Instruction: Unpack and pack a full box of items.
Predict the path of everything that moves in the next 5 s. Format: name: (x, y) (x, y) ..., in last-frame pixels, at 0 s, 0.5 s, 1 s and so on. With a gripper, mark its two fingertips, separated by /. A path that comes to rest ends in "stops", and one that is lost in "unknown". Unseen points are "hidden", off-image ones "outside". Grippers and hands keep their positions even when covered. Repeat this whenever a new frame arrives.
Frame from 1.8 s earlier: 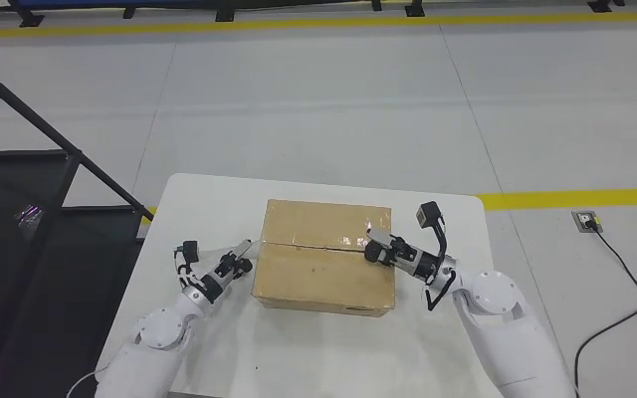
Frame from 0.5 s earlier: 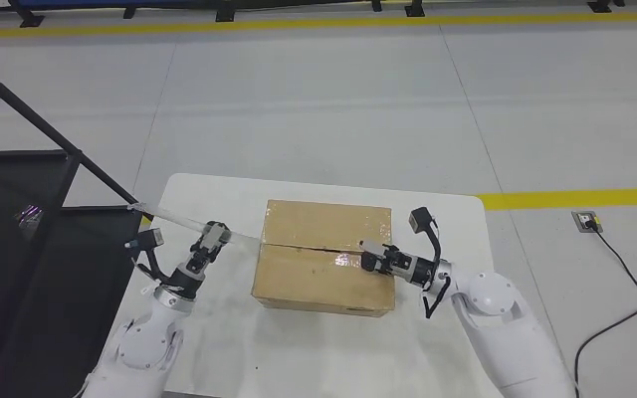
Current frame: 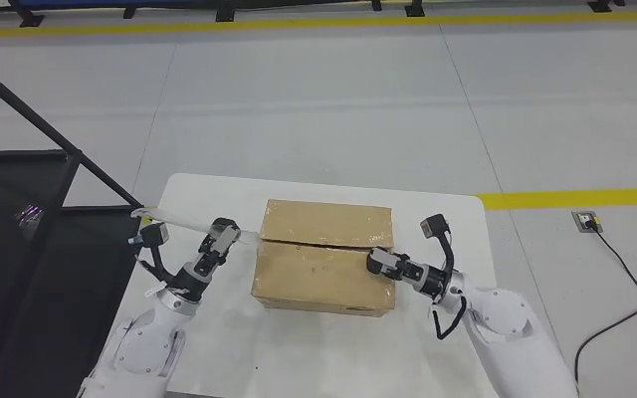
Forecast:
clear tape strip: (193, 224) (212, 220) (239, 214) (241, 209) (244, 205) (246, 202) (245, 207) (243, 213) (244, 215) (247, 214) (250, 213)
robot's left gripper: (230, 221)/(233, 230) (251, 222)/(263, 234) (276, 223)/(297, 238) (288, 224)/(319, 249) (296, 225)/(333, 259) (278, 202)/(289, 225) (260, 201)/(232, 209) (266, 210)/(251, 223) (286, 217)/(272, 232) (289, 215)/(275, 230) (280, 211)/(276, 229)
robot's right gripper: (373, 252)/(369, 256) (387, 266)/(379, 266) (399, 270)/(387, 270) (405, 276)/(391, 272) (407, 277)/(392, 274) (403, 273)/(394, 266) (377, 273)/(387, 251) (351, 270)/(374, 240) (285, 278)/(331, 239) (294, 258)/(313, 247) (310, 249)/(311, 248)

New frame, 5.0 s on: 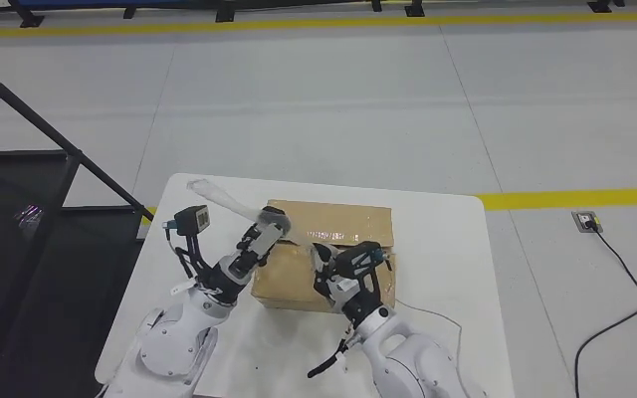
clear tape strip: (250, 213) (288, 201) (327, 190) (365, 178) (380, 216) (362, 217) (355, 224) (344, 225) (334, 225) (330, 226) (327, 226)
robot's left gripper: (280, 211)/(276, 229) (290, 203)/(312, 229) (326, 194)/(364, 221) (348, 175)/(401, 210) (271, 123)/(318, 147) (160, 203)/(170, 212) (162, 202)/(171, 211) (196, 218)/(206, 225) (207, 232)/(207, 231) (224, 247)/(219, 230) (243, 253)/(245, 233)
robot's right gripper: (310, 249)/(311, 248) (317, 249)/(318, 249) (337, 250)/(337, 250) (338, 249)/(339, 249) (343, 243)/(343, 243) (336, 233)/(336, 233) (327, 239)/(327, 239) (296, 245)/(303, 246) (261, 256)/(305, 253) (263, 259)/(295, 248) (265, 264)/(293, 249)

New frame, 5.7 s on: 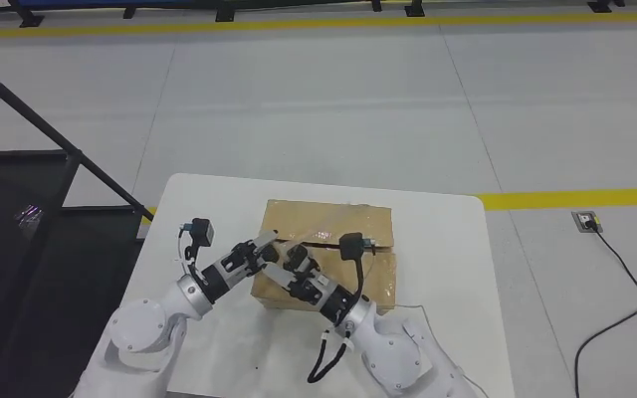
clear tape strip: (321, 226) (319, 226) (303, 228) (294, 229) (282, 242) (280, 259) (277, 259) (274, 256) (255, 244) (252, 236) (259, 248)
robot's left gripper: (273, 248)/(274, 230) (282, 243)/(283, 236) (280, 240)/(280, 239) (271, 246)/(271, 246) (243, 267)/(243, 267) (248, 284)/(248, 284) (243, 302)/(243, 302) (227, 288)/(227, 288) (196, 267)/(195, 267) (194, 248)/(194, 248) (207, 254)/(206, 254)
robot's right gripper: (265, 268)/(291, 252) (267, 268)/(292, 252) (274, 263)/(298, 250) (292, 244)/(317, 244) (293, 238)/(325, 241) (298, 220)/(325, 230) (303, 216)/(320, 241) (321, 222)/(327, 237) (343, 238)/(344, 233) (349, 271)/(351, 243) (325, 285)/(353, 238)

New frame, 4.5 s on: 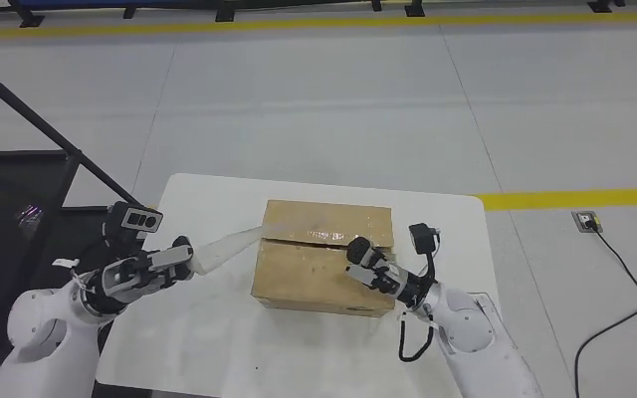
clear tape strip: (252, 236) (259, 248) (270, 250) (273, 250) (268, 248) (262, 251) (258, 258) (255, 258) (259, 261) stops
robot's left gripper: (194, 248)/(194, 248) (207, 254)/(206, 254) (224, 237)/(223, 237) (219, 238)/(218, 238) (214, 236)/(213, 235) (214, 244)/(213, 244) (206, 253)/(206, 252) (188, 254)/(187, 254) (193, 259)/(192, 258) (196, 259)/(195, 258) (200, 256)/(199, 255)
robot's right gripper: (349, 271)/(351, 243) (325, 285)/(353, 238) (308, 299)/(354, 243) (311, 279)/(360, 243) (306, 275)/(341, 248) (303, 269)/(341, 239) (331, 258)/(355, 231) (356, 251)/(351, 234) (351, 241)/(337, 231) (340, 241)/(326, 235) (341, 235)/(341, 234)

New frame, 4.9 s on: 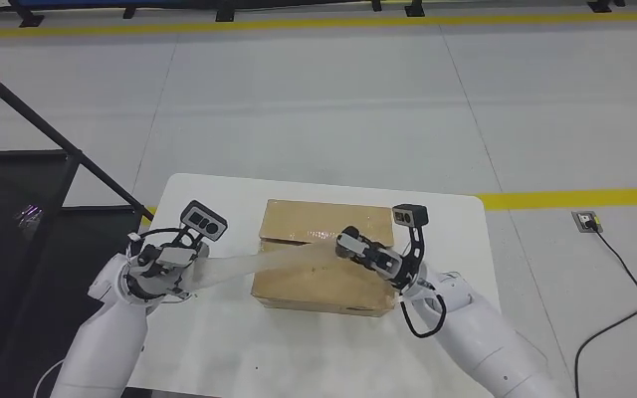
clear tape strip: (262, 262) (273, 258) (284, 254) (286, 252) (289, 250) (287, 247) (271, 222) (273, 198) (269, 192) stops
robot's left gripper: (198, 256)/(197, 256) (234, 274)/(170, 236) (221, 263)/(142, 225) (198, 242)/(114, 215) (209, 244)/(143, 221) (220, 247)/(168, 226) (227, 246)/(175, 234) (232, 244)/(180, 232) (265, 238)/(253, 240) (267, 226)/(257, 228) (278, 225)/(274, 226)
robot's right gripper: (338, 236)/(337, 235) (354, 229)/(354, 229) (365, 222)/(364, 222) (357, 215)/(357, 215) (358, 213)/(358, 213) (324, 209)/(324, 209) (285, 187)/(285, 187) (287, 179)/(287, 178) (284, 155)/(284, 155) (286, 151)/(286, 151) (286, 157)/(285, 157)

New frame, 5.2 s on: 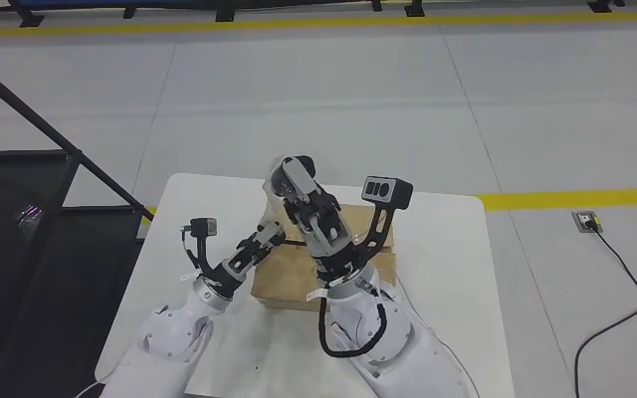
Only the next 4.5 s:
clear tape strip: (271, 192) (276, 189) (271, 188) (268, 185) (268, 185) (268, 186) (271, 187) (284, 195) (288, 213) (293, 231)
robot's left gripper: (279, 223)/(276, 223) (270, 224)/(267, 222) (269, 218)/(266, 216) (264, 213)/(262, 211) (265, 212)/(264, 210) (267, 211)/(263, 209) (269, 210)/(269, 209) (264, 216)/(264, 216) (245, 229)/(245, 229) (252, 230)/(253, 230)
robot's right gripper: (289, 158)/(288, 158) (303, 151)/(302, 151) (293, 155)/(293, 155) (290, 156)/(290, 156) (289, 157)/(288, 157) (287, 158)/(287, 158) (285, 158)/(284, 158) (313, 152)/(313, 152) (333, 189)/(332, 189) (341, 222)/(341, 223)

